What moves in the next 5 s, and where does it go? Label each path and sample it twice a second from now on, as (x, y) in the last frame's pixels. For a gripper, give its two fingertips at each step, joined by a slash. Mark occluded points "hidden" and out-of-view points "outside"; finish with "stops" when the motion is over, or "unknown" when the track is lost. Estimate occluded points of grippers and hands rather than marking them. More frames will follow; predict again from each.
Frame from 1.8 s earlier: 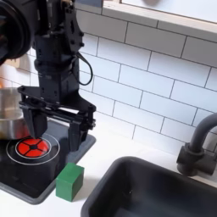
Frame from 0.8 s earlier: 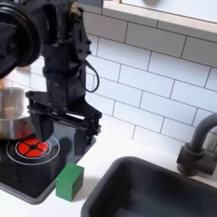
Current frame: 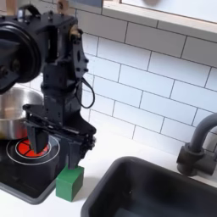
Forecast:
green block: (70, 182) (70, 182) (70, 182) (70, 182) (70, 182) (70, 182) (70, 182) (68, 182) (66, 181) (62, 174) (61, 163)
gripper: (47, 148)/(77, 159) (41, 162)/(70, 175) (43, 170)/(72, 183) (47, 169)/(77, 181) (52, 170)/(81, 181) (54, 173)/(83, 183) (53, 175)/(82, 185) (55, 175)/(80, 183) (62, 177)/(76, 182) (61, 177)/(75, 182) (57, 159)/(71, 163)

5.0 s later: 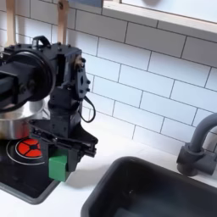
green block: (61, 163) (58, 158) (57, 152) (58, 148) (61, 143) (62, 141) stops
gripper: (57, 159)/(71, 163) (53, 153)/(67, 157) (52, 147)/(65, 150) (53, 143)/(66, 146) (56, 137)/(69, 140) (52, 139)/(74, 145) (48, 140)/(73, 146) (49, 136)/(74, 141) (47, 128)/(73, 132) (39, 122)/(66, 126) (22, 119)/(50, 122)

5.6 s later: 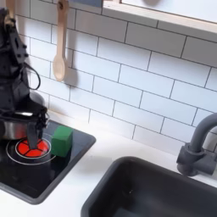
gripper: (6, 133)/(36, 138) (2, 150)/(34, 156) outside/(13, 147) outside/(2, 136) outside outside outside outside outside outside/(2, 141) outside

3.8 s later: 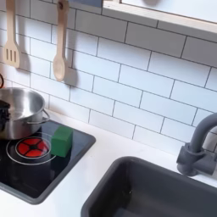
yellow pentagonal block: hidden hidden hidden hidden hidden hidden hidden hidden (0, 155) (1, 159) (4, 162)
gripper: outside outside/(2, 139) outside outside outside outside outside outside outside/(0, 143) outside/(6, 151) outside/(15, 160)

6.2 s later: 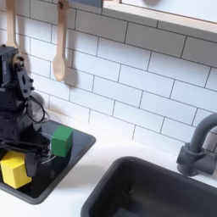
yellow pentagonal block: (16, 169) (18, 172) (21, 175) (26, 178) (32, 175) (34, 173) stops
gripper: (10, 163)/(32, 168) (14, 168)/(36, 173) (15, 170)/(36, 175) (20, 172)/(42, 178) (28, 168)/(49, 173) (28, 166)/(52, 172) (26, 168)/(54, 175) (28, 163)/(57, 170) (21, 149)/(50, 154) (17, 138)/(47, 142) (12, 131)/(41, 135)

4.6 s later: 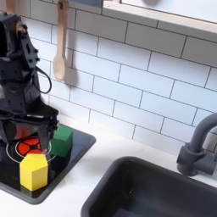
gripper: (16, 135)/(46, 139) (11, 130)/(40, 134) (5, 124)/(34, 128) outside/(29, 117) outside/(27, 111) outside/(24, 108) outside/(20, 106) outside/(20, 107) outside/(21, 105) outside/(20, 111) outside/(19, 119)

